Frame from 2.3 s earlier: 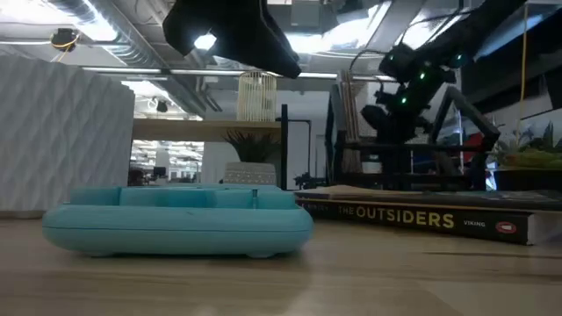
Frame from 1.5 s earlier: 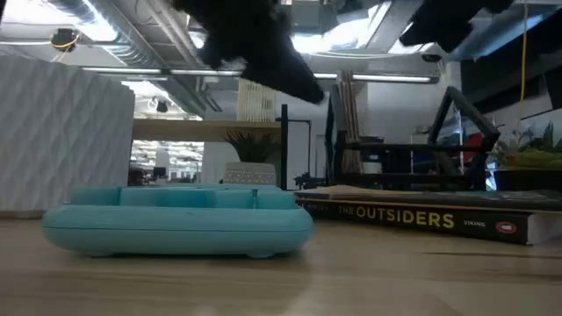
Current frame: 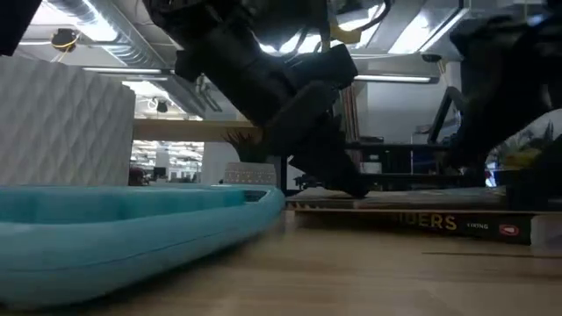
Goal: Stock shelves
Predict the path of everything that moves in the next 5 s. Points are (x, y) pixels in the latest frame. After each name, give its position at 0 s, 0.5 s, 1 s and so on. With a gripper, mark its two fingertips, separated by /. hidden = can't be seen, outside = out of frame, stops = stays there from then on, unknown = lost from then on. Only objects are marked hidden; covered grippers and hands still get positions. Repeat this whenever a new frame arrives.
thin brown book: (429, 200) (434, 191) (424, 164) (419, 84) (402, 29) (417, 56) (398, 96) (379, 122) (371, 127) (367, 127) (363, 126)
left gripper: (358, 196)/(366, 191) (358, 191)/(367, 187) (332, 149)/(340, 143) (305, 84)/(312, 79) (290, 70)/(296, 65) (283, 76)/(289, 71) stops
right gripper: (443, 167)/(501, 197) (419, 165)/(449, 195) (447, 147)/(448, 166) (470, 88)/(469, 100) outside (424, 24)/(423, 31) (399, 64)/(402, 72) (383, 93)/(387, 100) (374, 102)/(379, 108) (367, 101)/(373, 107) (361, 99)/(369, 104)

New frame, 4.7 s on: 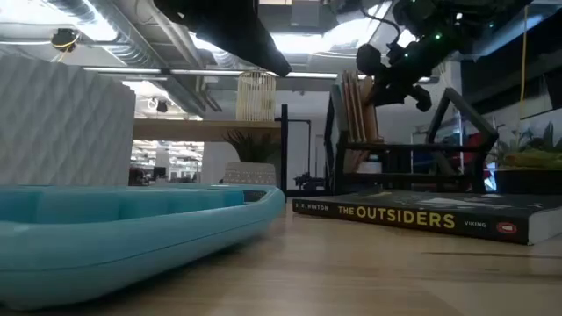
black book, The Outsiders: (432, 212) (432, 212) (432, 212) (432, 212) (432, 212) (432, 212) (413, 212) (400, 212) (409, 213) (409, 200) (402, 185)
left gripper: (284, 75)/(291, 70) (284, 75)/(291, 70) (284, 75)/(291, 70) (284, 75)/(291, 70) (300, 89)/(306, 84) (342, 167)/(351, 162) (356, 190)/(366, 185) (350, 183)/(360, 178) (351, 194)/(361, 190) (348, 197)/(359, 194) (345, 193)/(355, 190)
right gripper: (364, 99)/(371, 105) (358, 99)/(367, 104) (363, 85)/(373, 95) (367, 71)/(379, 86) (398, 60)/(402, 67) (473, 123)/(501, 178) (503, 142)/(525, 177) (467, 135)/(497, 148) (411, 157)/(458, 202) (378, 145)/(422, 205) (367, 121)/(402, 173)

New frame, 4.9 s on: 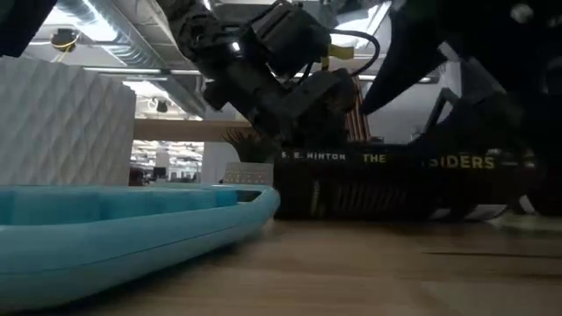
black book, The Outsiders: (402, 183) (400, 196) (397, 209) (404, 214) (402, 202) (401, 190) (400, 170) (400, 117) (400, 64) (399, 26) (391, 49)
left gripper: (342, 193)/(353, 190) (354, 194)/(364, 190) (365, 195)/(376, 190) (368, 197)/(378, 191) (360, 195)/(371, 190) (353, 193)/(363, 189) (340, 179)/(350, 175) (307, 117)/(316, 113) (274, 54)/(281, 50) (249, 7)/(255, 3) (254, 20)/(260, 14)
right gripper: (363, 112)/(400, 167) (385, 155)/(411, 196) (407, 198)/(423, 225) (395, 183)/(436, 232) (393, 172)/(426, 215) (391, 162)/(416, 199) (389, 154)/(408, 186) outside outside outside (404, 8)/(397, 15)

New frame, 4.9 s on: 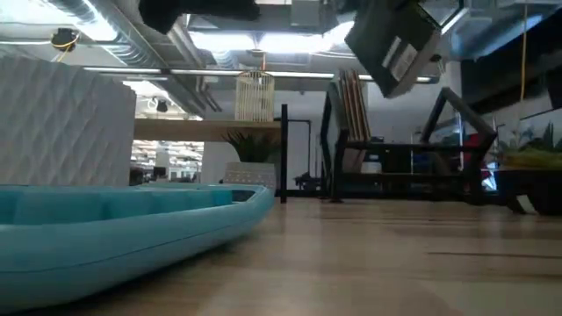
black book, The Outsiders: (393, 42) (387, 76) (382, 109) (375, 124) (373, 125) (371, 125) (369, 124) stops
left gripper: (254, 19)/(260, 13) (254, 23)/(260, 16) (254, 26)/(260, 19) (256, 30)/(262, 23) (257, 32)/(263, 25) (257, 31)/(263, 24) (257, 30)/(263, 23) (256, 28)/(262, 22) outside outside outside
right gripper: (406, 0)/(397, 7) (395, 39)/(395, 46) (384, 79)/(393, 85) (374, 103)/(387, 109) (368, 101)/(383, 108) (374, 104)/(387, 110) (381, 129)/(390, 131) (375, 124)/(382, 127) (386, 90)/(393, 94) (366, 76)/(373, 82) (339, 67)/(344, 75)

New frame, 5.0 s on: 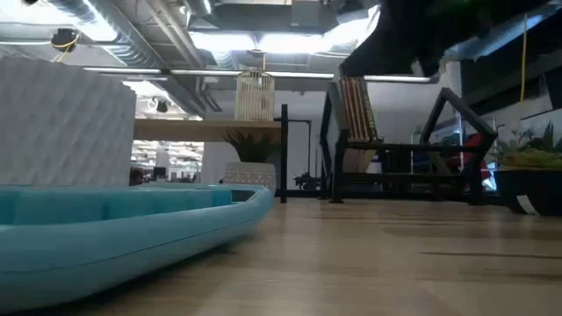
white textured pot: (54, 137) (54, 137) (81, 93) (106, 56) (87, 115) (70, 133) (65, 135) (64, 134) (65, 134) (96, 99) (146, 70)
left gripper: outside (0, 81)/(40, 81) (56, 50)/(68, 46) (91, 15)/(98, 11) (74, 69)/(82, 64) (25, 83)/(52, 80) (15, 78)/(38, 74) (15, 70)/(28, 66) (15, 77)/(27, 73) (57, 49)/(67, 44) (131, 29)/(133, 24)
right gripper: (339, 67)/(344, 75) (327, 90)/(335, 98) (326, 90)/(334, 98) (326, 90)/(334, 97) (324, 90)/(332, 97) (324, 90)/(332, 97) (323, 92)/(331, 100) (323, 95)/(330, 103) stops

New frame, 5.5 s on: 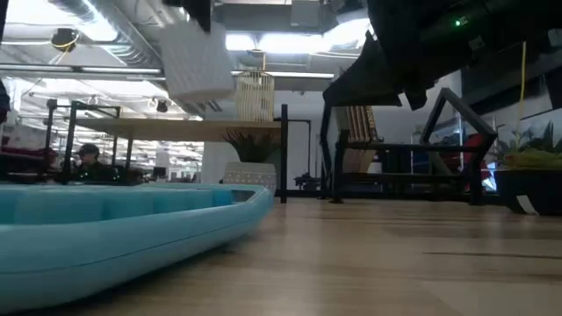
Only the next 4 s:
white textured pot: (196, 60) (162, 81) (140, 95) (140, 96) (142, 97) stops
left gripper: (208, 33)/(200, 30) (180, 63)/(174, 60) (163, 83)/(159, 79) (161, 83)/(157, 79) outside outside outside (243, 58)/(238, 56) (243, 76)/(239, 74)

